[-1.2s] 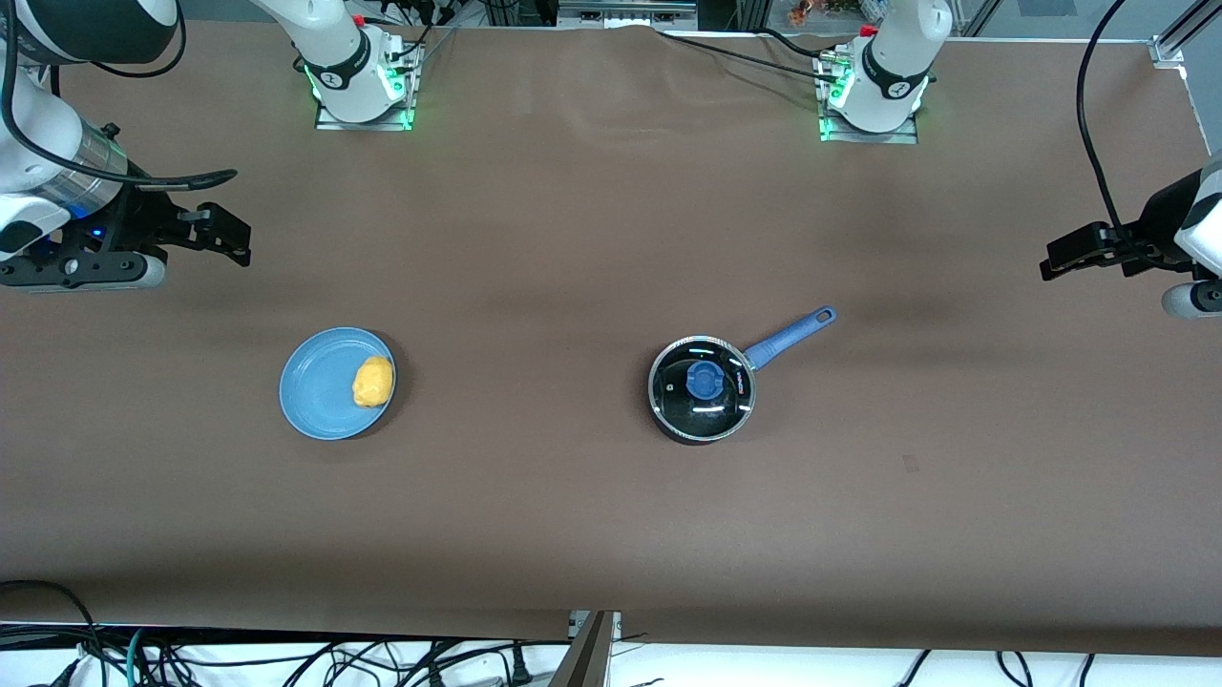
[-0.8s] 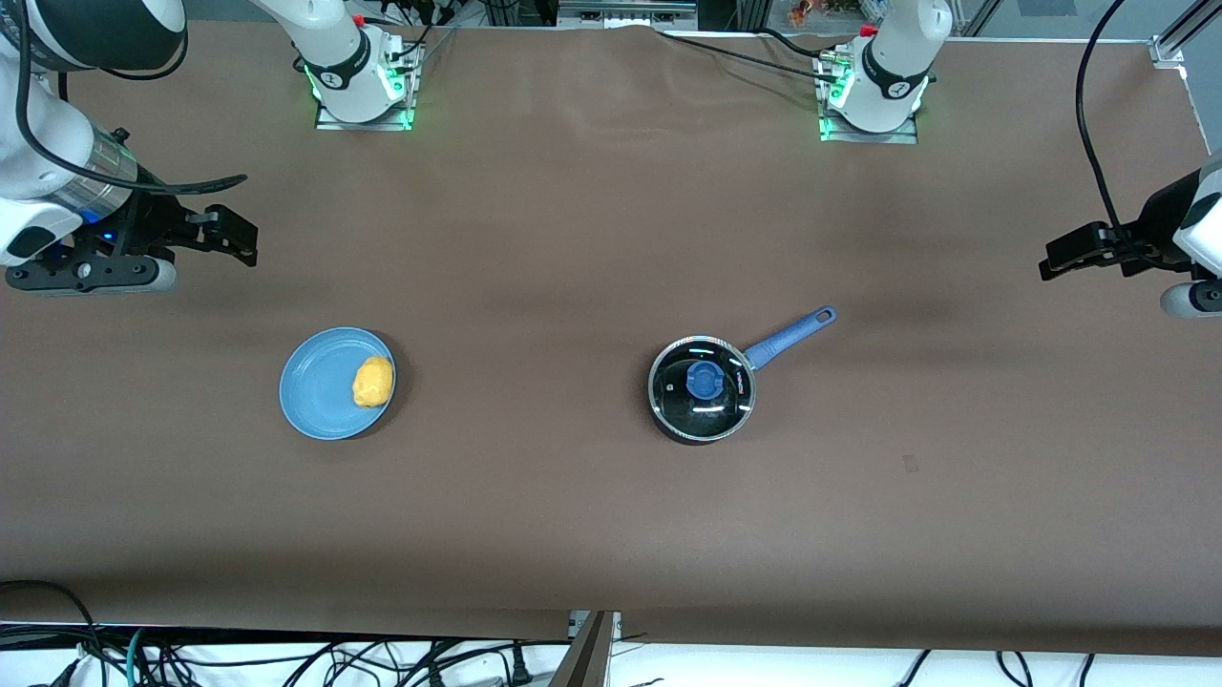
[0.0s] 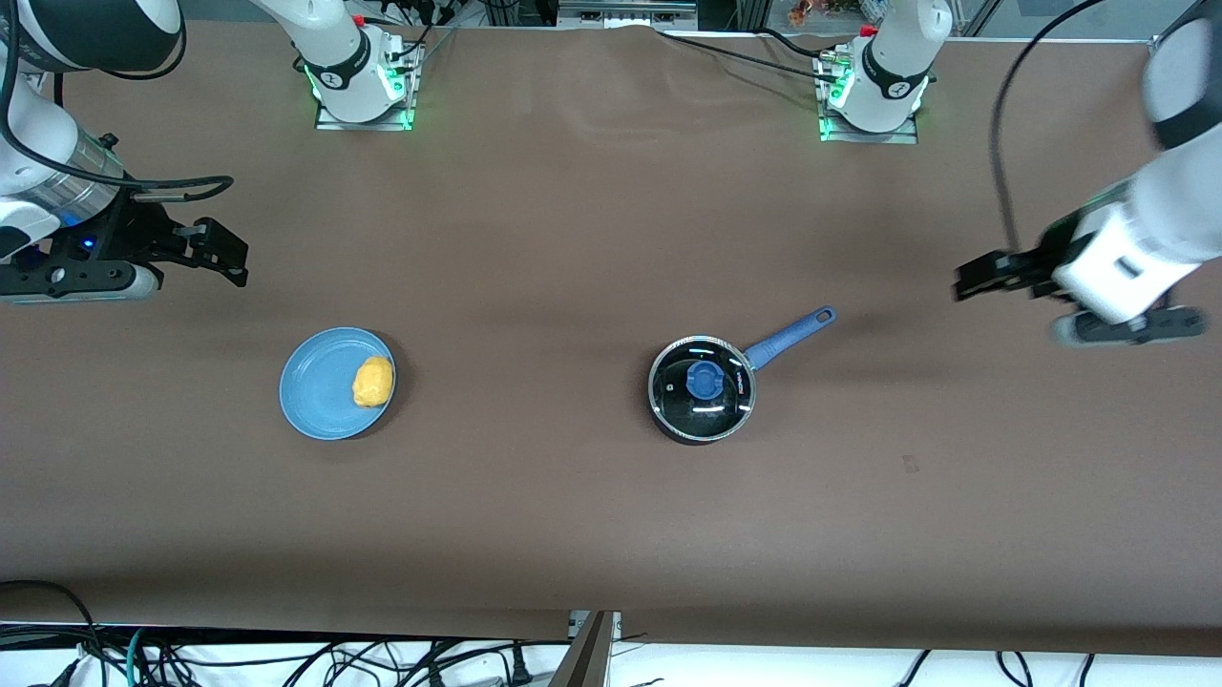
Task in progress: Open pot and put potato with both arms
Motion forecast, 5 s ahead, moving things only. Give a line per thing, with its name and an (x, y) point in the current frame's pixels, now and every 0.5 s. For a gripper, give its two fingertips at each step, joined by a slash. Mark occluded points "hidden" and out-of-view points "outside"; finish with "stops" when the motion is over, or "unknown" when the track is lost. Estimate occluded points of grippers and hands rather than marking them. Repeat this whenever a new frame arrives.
glass lid with blue knob: (703, 387) (703, 387) (703, 387) (703, 387) (703, 387) (703, 387) (703, 387) (711, 388) (724, 389) (825, 396) (972, 405)
robot's left gripper: (954, 294)/(1024, 291) (805, 361)/(866, 358) (710, 376)/(768, 382) (693, 381)/(749, 390) (678, 386)/(733, 398) (679, 385)/(732, 397) (680, 382)/(730, 393) (685, 384)/(720, 392) (696, 379)/(730, 386) (807, 405)/(844, 413) (958, 400)/(991, 414)
robot's right gripper: (164, 284)/(241, 281) (150, 287)/(227, 286) (175, 301)/(248, 300) (231, 327)/(297, 323) (312, 374)/(370, 367) (327, 383)/(382, 376) (346, 381)/(394, 375) (349, 380)/(389, 376) (351, 381)/(385, 377) (362, 378)/(396, 377) (355, 376)/(402, 374)

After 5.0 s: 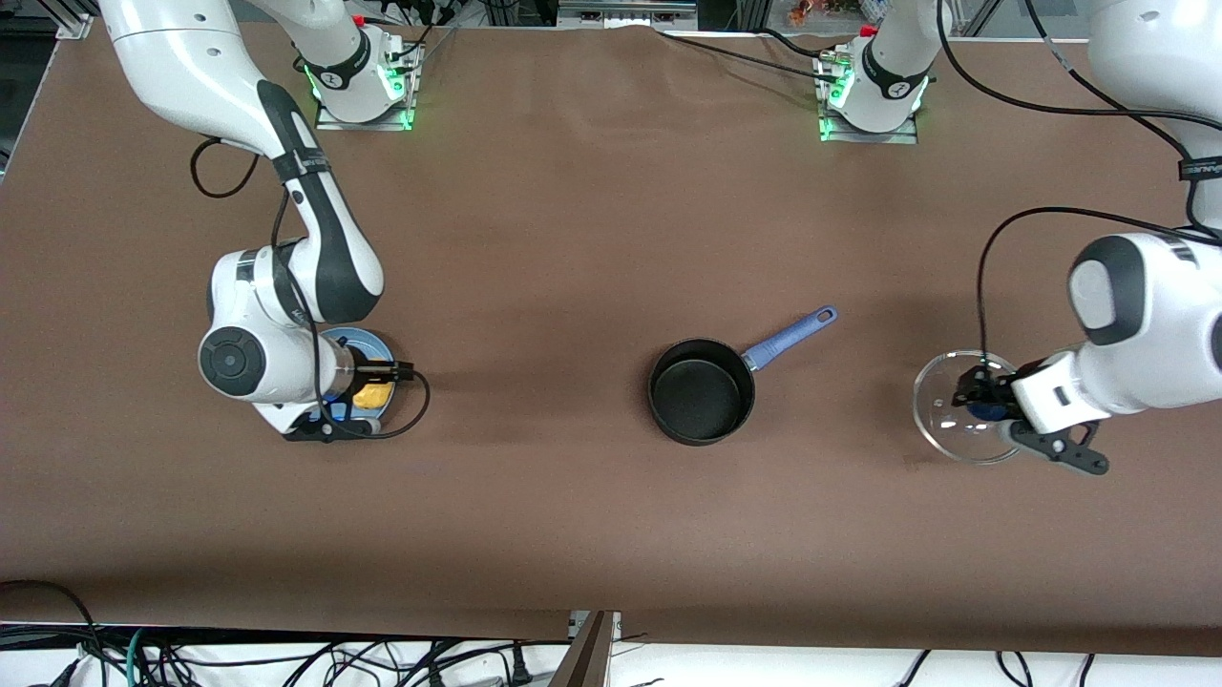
glass lid with blue knob: (970, 406) (1004, 384) (1033, 365) stops
yellow potato: (372, 382) (374, 382) (376, 382) (382, 377) (421, 361) (565, 341) (684, 335) (684, 394) (692, 411) stops
robot's left gripper: (953, 402)/(986, 415) (1012, 372)/(1042, 388) (1024, 358)/(1053, 372) (1019, 355)/(1052, 372) (1026, 361)/(1069, 384) (1026, 355)/(1085, 375) (992, 288)/(1061, 292) (995, 254)/(1066, 255) (989, 257)/(1062, 258) stops
robot's right gripper: (360, 375)/(405, 374) (347, 383)/(393, 381) (355, 386)/(392, 384) (354, 384)/(386, 383) (392, 363)/(426, 366) (553, 329)/(582, 343) (676, 324)/(700, 343) (666, 352)/(697, 383) (603, 373)/(644, 403) (412, 345)/(470, 357) (240, 265)/(306, 259)

